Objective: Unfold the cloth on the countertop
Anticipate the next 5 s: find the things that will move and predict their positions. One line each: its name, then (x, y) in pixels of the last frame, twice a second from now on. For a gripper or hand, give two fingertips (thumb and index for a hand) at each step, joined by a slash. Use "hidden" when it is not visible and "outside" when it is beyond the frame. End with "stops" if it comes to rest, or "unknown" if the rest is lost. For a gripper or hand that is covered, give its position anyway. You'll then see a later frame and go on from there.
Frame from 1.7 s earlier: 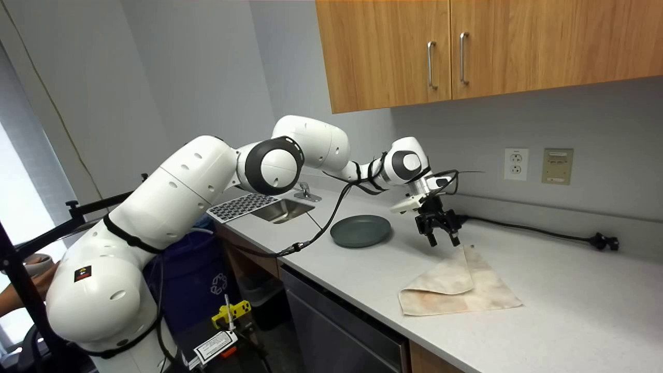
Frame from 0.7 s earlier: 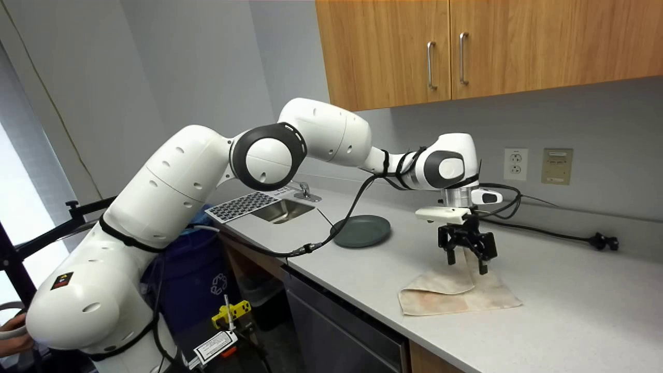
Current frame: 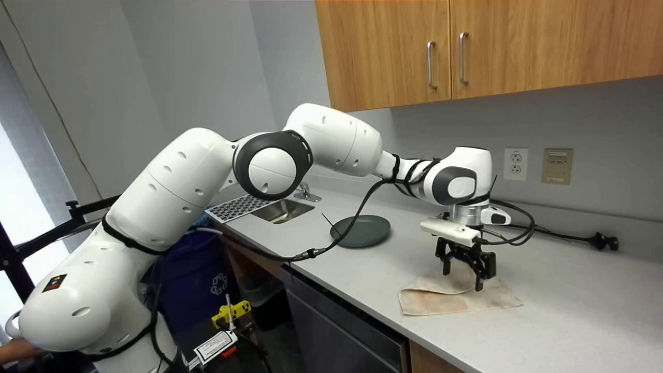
gripper: (479, 290)/(449, 276) (477, 297)/(448, 282) (479, 293)/(450, 278) (471, 295)/(449, 283) (463, 292)/(458, 288) (468, 294)/(456, 287) (476, 295)/(450, 280) (472, 293)/(453, 282) (471, 289)/(453, 279) (466, 287)/(456, 281) (461, 284)/(460, 283)

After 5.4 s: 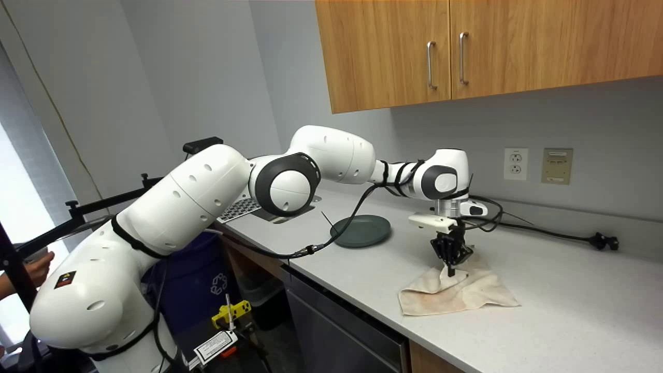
human hand: (43, 255)/(54, 254) (29, 242)/(41, 247) (23, 230)/(36, 235) (19, 227)/(34, 227) (16, 224)/(31, 219) outside outside outside outside outside (7, 347)/(13, 355)
gripper: (452, 276)/(451, 276) (422, 261)/(421, 261) (410, 252)/(410, 252) (400, 251)/(400, 250) (399, 252)/(393, 251) (400, 247)/(381, 244) (394, 240)/(371, 237) (391, 248)/(369, 245) (388, 244)/(367, 242) (383, 232)/(365, 233) (383, 226)/(366, 227)

